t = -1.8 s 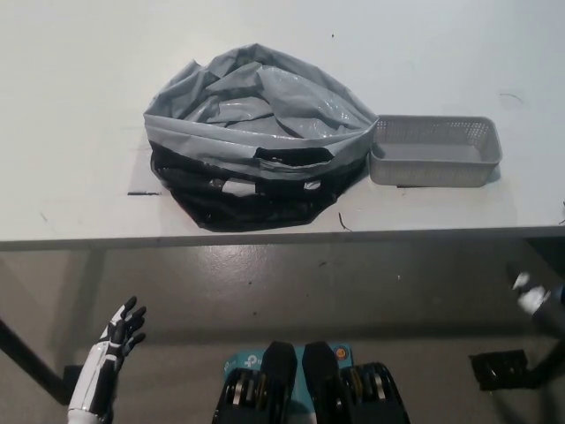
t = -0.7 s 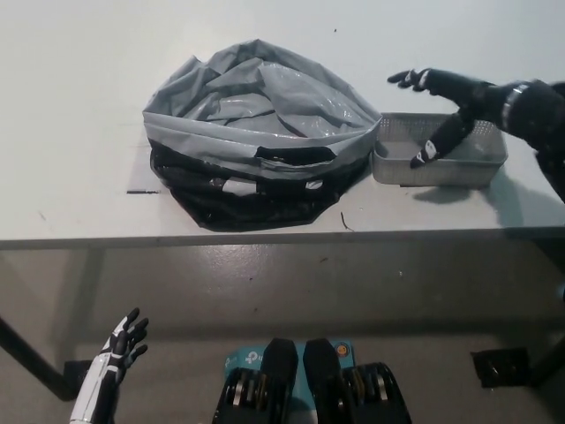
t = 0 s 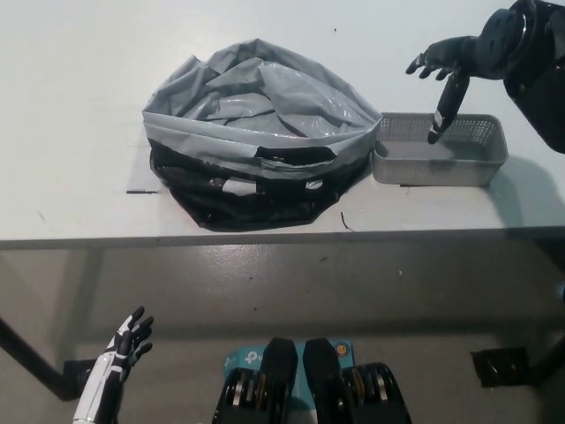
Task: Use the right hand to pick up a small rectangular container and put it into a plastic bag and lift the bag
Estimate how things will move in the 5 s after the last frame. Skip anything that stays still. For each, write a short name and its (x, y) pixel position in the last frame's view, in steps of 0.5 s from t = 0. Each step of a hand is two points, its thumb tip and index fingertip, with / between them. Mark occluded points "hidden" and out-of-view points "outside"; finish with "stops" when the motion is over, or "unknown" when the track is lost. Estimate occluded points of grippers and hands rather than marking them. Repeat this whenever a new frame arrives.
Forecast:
grey rectangular basket: (437, 150) (437, 150) (439, 147) (438, 146) (432, 139) (426, 126) (461, 120) (450, 105) (450, 79) (427, 32) (344, 0)
left hand: (127, 332)/(142, 308) (128, 328)/(143, 303) (128, 326)/(142, 301) (130, 324)/(144, 299) (133, 320)/(147, 294) (134, 312)/(148, 285) (132, 313)/(147, 286) (128, 298)/(143, 272) (125, 289)/(142, 263) (125, 289)/(142, 263) (125, 296)/(143, 269)
right hand: (431, 141)/(407, 72) (441, 153)/(420, 88) (447, 165)/(425, 104) (448, 187)/(427, 129) (438, 180)/(428, 140) (424, 156)/(428, 128) (445, 128)/(456, 108) (453, 98)/(462, 95) (462, 60)/(470, 68) (439, 19)/(447, 24) (365, 0)/(375, 0)

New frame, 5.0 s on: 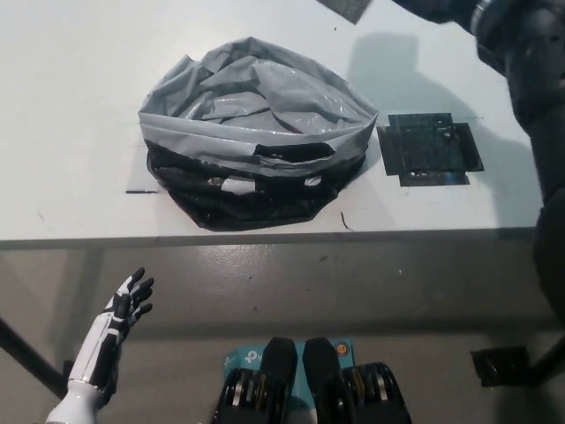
grey rectangular basket: (344, 0) (271, 8) (235, 41) (235, 71) (249, 89) (251, 131) (251, 141) (251, 141) (251, 141) (259, 141) (258, 141)
black and grey plastic bag: (257, 135) (257, 135) (257, 135) (259, 137) (268, 142) (269, 145) (268, 146) (268, 146) (269, 146) (276, 149) (273, 149)
left hand: (125, 296)/(143, 269) (135, 295)/(150, 268) (141, 290)/(154, 264) (144, 286)/(156, 259) (148, 284)/(160, 255) (151, 279)/(163, 250) (153, 275)/(165, 247) (156, 275)/(167, 247) (159, 277)/(169, 248) (163, 278)/(172, 249) (167, 275)/(176, 245)
right hand: (365, 0)/(375, 0) (294, 0)/(303, 0) (251, 21)/(258, 11) (249, 66)/(254, 47) (266, 97)/(265, 70) (283, 89)/(261, 43) (286, 108)/(255, 26) (309, 112)/(287, 30) (347, 129)/(339, 54) (371, 151)/(376, 95) (370, 146)/(379, 107)

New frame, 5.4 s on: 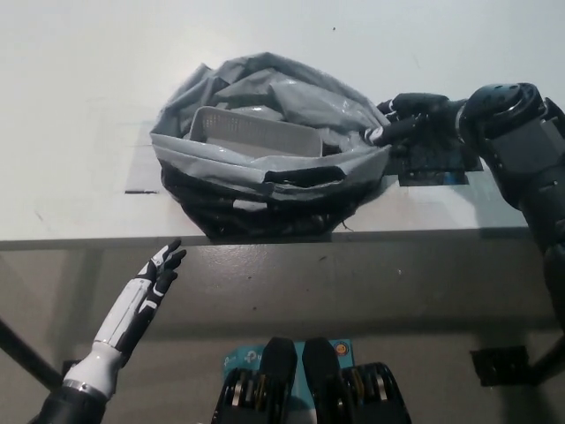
grey rectangular basket: (255, 141) (253, 139) (231, 119) (181, 49) hidden (146, 49) (190, 40) (199, 40) (282, 53) (309, 75) (328, 81)
black and grey plastic bag: (269, 148) (265, 144) (237, 119) (194, 49) (163, 0) (152, 49) (199, 35) (205, 31) (287, 42) (326, 64) (351, 76)
left hand: (170, 272)/(179, 241) (172, 266)/(182, 235) (173, 269)/(182, 239) (178, 270)/(184, 240) (181, 270)/(185, 240) (192, 257)/(190, 221) (205, 261)/(197, 223) (210, 262)/(201, 223) (215, 262)/(207, 222) stops
right hand: (365, 136)/(375, 110) (365, 122)/(373, 100) (306, 18)/(305, 4) outside outside outside outside outside outside outside (430, 22)/(424, 7)

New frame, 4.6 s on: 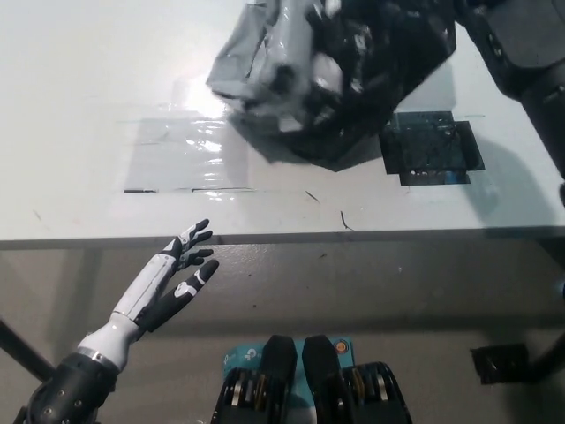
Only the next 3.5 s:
grey rectangular basket: (313, 79) (332, 81) stops
black and grey plastic bag: (334, 68) (356, 79) stops
left hand: (216, 261)/(207, 222) (218, 264)/(207, 222) (214, 266)/(201, 223) (209, 272)/(200, 234) (201, 250)/(202, 220) (198, 232)/(204, 206) (194, 247)/(201, 219) (186, 282)/(193, 254)
right hand: outside (430, 22)/(424, 7) (466, 56)/(446, 2) (437, 20)/(433, 0) (415, 166)/(427, 83) (391, 263)/(417, 149) (379, 308)/(411, 207) (383, 351)/(418, 257)

